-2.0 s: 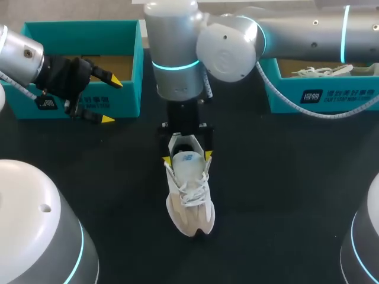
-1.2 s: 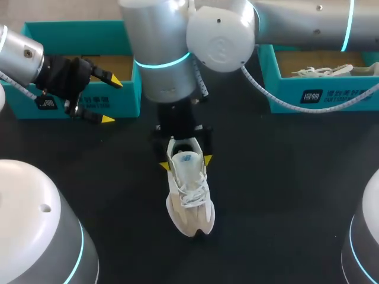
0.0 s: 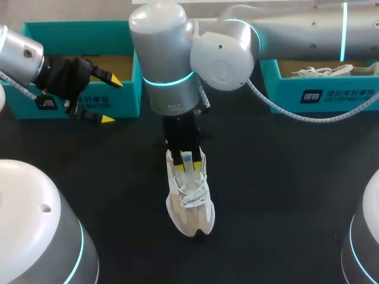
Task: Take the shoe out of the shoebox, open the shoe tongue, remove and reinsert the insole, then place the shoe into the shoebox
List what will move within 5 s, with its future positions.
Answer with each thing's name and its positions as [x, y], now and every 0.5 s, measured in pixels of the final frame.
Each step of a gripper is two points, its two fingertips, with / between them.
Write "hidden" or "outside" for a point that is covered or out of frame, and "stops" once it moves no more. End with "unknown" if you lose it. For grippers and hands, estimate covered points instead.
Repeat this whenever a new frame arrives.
white and beige sneaker: [189, 186] [189, 186] [189, 186] [189, 186] [189, 186] [189, 186] [189, 186] [189, 186] [189, 186] [185, 179] [199, 150]
robot's right gripper: [185, 173]/[193, 172] [184, 171]/[193, 170] [185, 171]/[195, 168] [186, 168]/[196, 165] [175, 160]/[193, 145] [167, 158]/[187, 132] [184, 144]/[189, 114] [185, 150]/[188, 122] [185, 147]/[186, 134] [187, 140]/[187, 136] [192, 106]/[192, 102]

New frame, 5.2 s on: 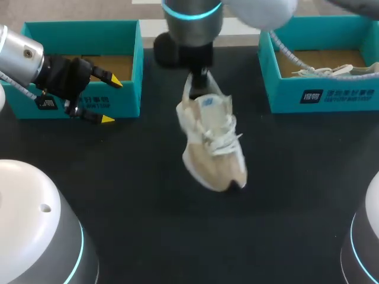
white and beige sneaker: [211, 134] [229, 120] [256, 106] [285, 88] [315, 70] [347, 48] [366, 31] [364, 23] [359, 17] [352, 13] [340, 6]
robot's right gripper: [200, 89]/[200, 85] [216, 70]/[216, 66] [237, 61]/[236, 56] [294, 25]/[293, 21] [300, 25]/[300, 21] [334, 15]/[334, 11] outside outside outside outside outside

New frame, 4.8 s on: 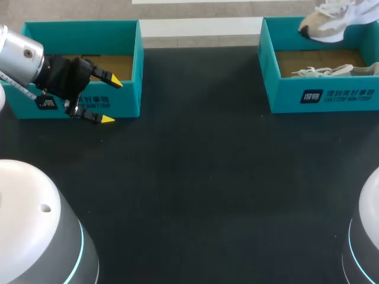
white and beige sneaker: [346, 11] [332, 0] [330, 10] [329, 19] [327, 29] [325, 35] [323, 39] [322, 46] [320, 51] [322, 55] [323, 55]
robot's right gripper: outside outside [378, 2]/outside [377, 12]/outside [374, 27]/[378, 26] [371, 32]/[374, 31] [367, 35]/[371, 34] [364, 44]/[368, 44] [361, 50]/[365, 50] [363, 54]/[367, 53] [359, 53]/[372, 52]

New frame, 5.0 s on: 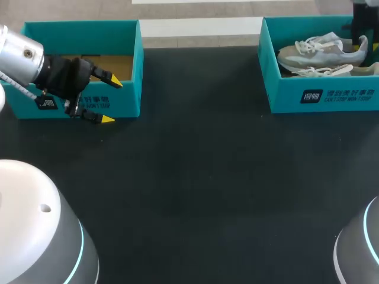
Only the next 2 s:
robot's left gripper: [120, 91]/[113, 121] [120, 91]/[113, 121] [120, 91]/[113, 121] [108, 76]/[109, 104] [96, 74]/[109, 98]
robot's right gripper: [359, 53]/[372, 52] [352, 41]/[368, 40] [344, 39]/[374, 40] [341, 49]/[371, 48] [334, 57]/[364, 53]

